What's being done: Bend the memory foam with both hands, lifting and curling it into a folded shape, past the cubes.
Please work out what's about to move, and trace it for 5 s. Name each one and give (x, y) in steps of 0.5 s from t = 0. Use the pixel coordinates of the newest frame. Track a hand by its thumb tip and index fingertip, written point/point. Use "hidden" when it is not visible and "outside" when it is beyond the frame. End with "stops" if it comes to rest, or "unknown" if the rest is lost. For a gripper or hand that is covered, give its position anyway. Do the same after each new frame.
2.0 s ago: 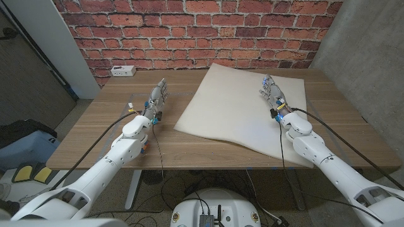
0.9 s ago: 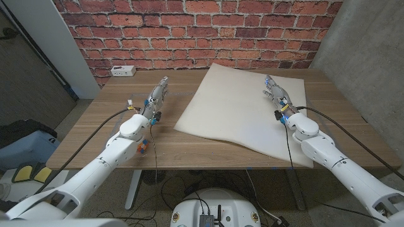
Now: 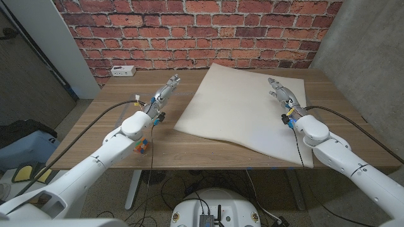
left robot hand: (176, 85)/(177, 74) (185, 81)/(182, 74) (191, 84)/(186, 75) (196, 89)/(191, 77) (199, 93)/(194, 79) (200, 96)/(194, 82) (200, 100)/(193, 84) (200, 104)/(193, 86) (199, 109)/(192, 90) (198, 113)/(191, 93) (196, 118)/(190, 96)
right robot hand: (270, 92)/(269, 79) (270, 90)/(265, 80) (262, 84)/(267, 79) (260, 90)/(267, 83) (263, 95)/(270, 86) (266, 98)/(275, 89) (270, 102)/(279, 92) (273, 107)/(283, 95) (275, 112)/(285, 100) (277, 118)/(287, 105) (276, 125)/(287, 112)

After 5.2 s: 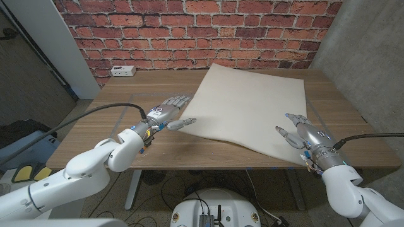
left robot hand: (196, 120)/(189, 98) (194, 124)/(190, 101) (192, 129)/(191, 105) (191, 134)/(192, 107) (192, 135)/(194, 109) (190, 135)/(194, 110) (187, 134)/(194, 111) (187, 134)/(196, 112) (187, 135)/(197, 115) (186, 134)/(197, 118) (186, 132)/(195, 122)
right robot hand: (276, 127)/(286, 115) (272, 134)/(283, 121) (268, 140)/(279, 127) (267, 145)/(277, 131) (267, 149)/(277, 133) (269, 152)/(277, 133) (271, 154)/(277, 134) (273, 157)/(277, 134) (274, 157)/(277, 135) (275, 156)/(276, 135) (278, 156)/(277, 139)

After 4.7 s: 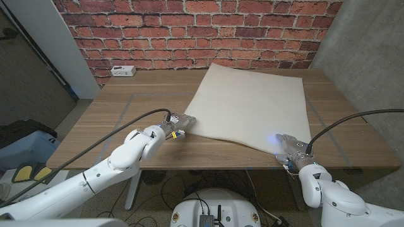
cream memory foam sheet: (251, 110) (250, 111) (249, 112) (249, 115) (249, 116) (248, 116) (247, 117) (247, 119) (247, 123) (246, 124) (245, 121)
left robot hand: (186, 133)/(196, 120) (187, 131)/(194, 123) (186, 130)/(192, 125) (184, 131)/(190, 127) (182, 131)/(188, 127) (178, 128)/(184, 124) (175, 124)/(180, 120) (172, 124)/(177, 120) (170, 124)/(175, 121) (166, 124)/(172, 121) (165, 118)/(170, 115)
right robot hand: (276, 156)/(276, 136) (279, 156)/(278, 141) (282, 153)/(278, 143) (282, 153)/(277, 146) (283, 152)/(279, 146) (288, 151)/(284, 145) (294, 150)/(291, 143) (299, 153)/(296, 146) (306, 157)/(303, 150) (310, 158)/(307, 150) (310, 152)/(307, 144)

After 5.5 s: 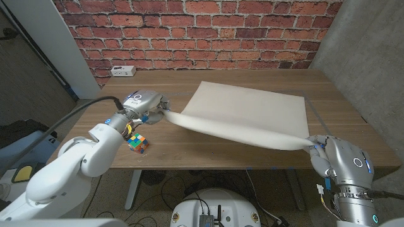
cream memory foam sheet: (243, 118) (243, 113) (242, 107) (243, 103) (244, 99) (244, 93) (244, 90) (246, 95) (250, 101) (255, 106) (259, 110)
left robot hand: (163, 113)/(169, 109) (169, 108)/(175, 104) (175, 104)/(181, 100) (178, 99)/(183, 95) (180, 94)/(185, 89) (181, 89)/(186, 84) (181, 88)/(185, 84) (181, 95)/(186, 90) (183, 103)/(189, 98) (185, 109)/(192, 104) (188, 115)/(194, 110)
right robot hand: (311, 146)/(307, 139) (306, 138)/(303, 130) (301, 129)/(299, 122) (298, 120)/(296, 113) (297, 110)/(295, 103) (299, 101)/(297, 94) (305, 98)/(304, 90) (314, 106)/(314, 98) (324, 114)/(323, 106) (331, 120)/(330, 112) (338, 127)/(336, 119)

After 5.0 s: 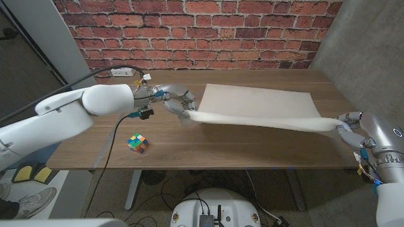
cream memory foam sheet: (259, 110) (260, 108) (265, 107) (268, 106) (270, 104) (270, 100) (270, 96) (269, 90) (265, 87) (259, 84) (254, 81)
left robot hand: (188, 115)/(194, 110) (190, 109)/(197, 105) (194, 103)/(201, 99) (197, 99)/(203, 95) (199, 95)/(204, 90) (199, 88)/(204, 83) (202, 82)/(207, 77) (207, 77)/(211, 72) (208, 74)/(211, 69) (206, 72)/(209, 67) (203, 69)/(206, 64)
right robot hand: (338, 127)/(336, 119) (333, 120)/(332, 112) (328, 114)/(329, 107) (328, 109)/(328, 101) (326, 103)/(326, 95) (324, 96)/(323, 90) (324, 90)/(324, 83) (321, 82)/(322, 74) (313, 75)/(314, 67) (303, 70)/(305, 63) (298, 68)/(300, 60)

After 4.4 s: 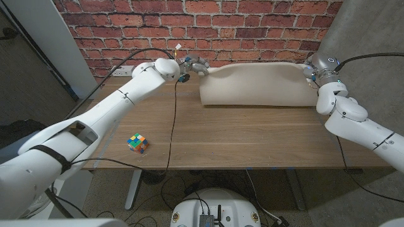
cream memory foam sheet: (261, 84) (254, 81) (254, 81) (259, 80) (265, 78) (268, 77) (270, 77) (270, 78) (272, 76) stops
right robot hand: (304, 71)/(306, 64) (299, 67)/(301, 60) (294, 69)/(297, 60) (289, 68)/(298, 54) (287, 65)/(304, 45) (293, 57)/(322, 33) (306, 51)/(342, 28) (313, 52)/(351, 38) (318, 60)/(350, 51) (306, 67)/(324, 60) (281, 72)/(289, 65)

